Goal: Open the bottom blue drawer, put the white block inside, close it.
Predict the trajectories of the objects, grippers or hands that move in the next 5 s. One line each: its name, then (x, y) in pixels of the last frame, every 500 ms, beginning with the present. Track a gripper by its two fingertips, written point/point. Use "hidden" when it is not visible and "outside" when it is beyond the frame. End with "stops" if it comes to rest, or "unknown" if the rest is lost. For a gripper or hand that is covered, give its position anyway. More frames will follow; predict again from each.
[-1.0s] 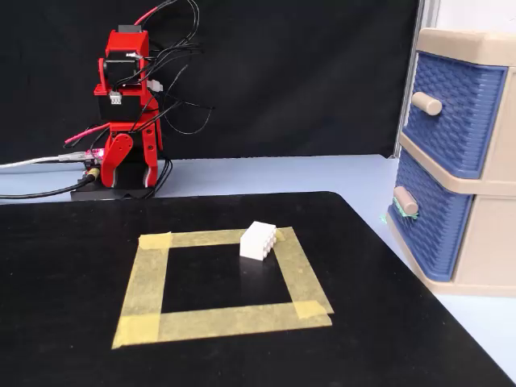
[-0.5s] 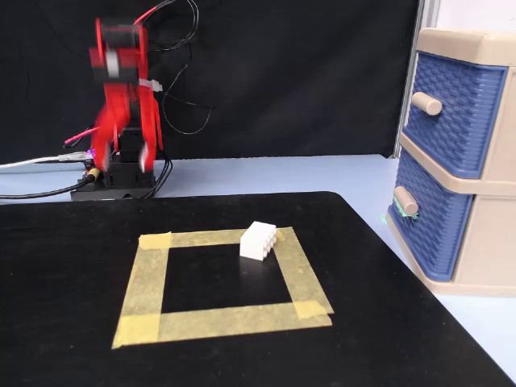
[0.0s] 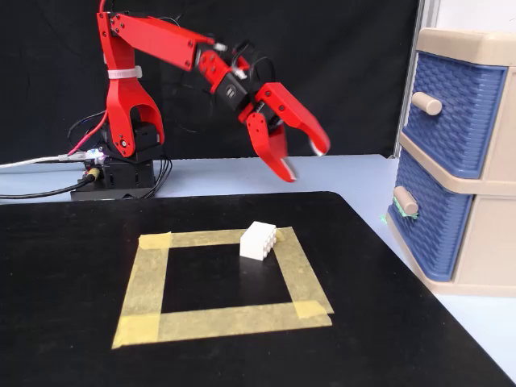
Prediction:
white block: (258, 240) (258, 240) (258, 240) (258, 240) (258, 240) (258, 240) (258, 240) (256, 237) (272, 195) (367, 102) (367, 152)
blue drawer with green-marked handle: (479, 212) (479, 212) (479, 212) (479, 212) (390, 206) stops
red robot gripper: (291, 179)/(322, 153) (357, 225)/(368, 186) (393, 229)/(403, 189) (403, 217)/(411, 192) (308, 211)/(317, 189) (254, 160)/(280, 138) (239, 196)/(274, 191) (236, 234)/(276, 242) (252, 202)/(291, 201) (353, 122)/(383, 97) (315, 163)/(355, 150)

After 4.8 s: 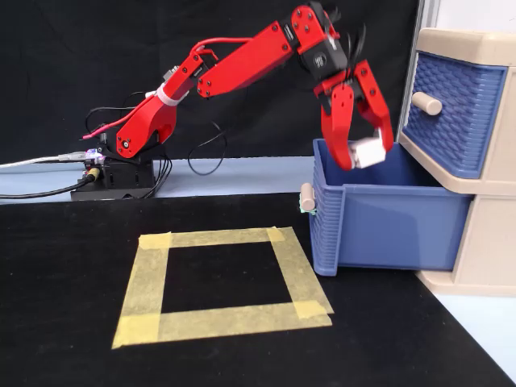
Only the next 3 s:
blue drawer with green-marked handle: (387, 206) (387, 206) (440, 210) (475, 212) (481, 212) stops
red robot gripper: (349, 168)/(386, 149) (264, 156)/(308, 151) (317, 191)/(360, 183) (345, 206)/(392, 192) (182, 158)/(229, 158) (126, 168)/(169, 170) (111, 191)/(151, 191)

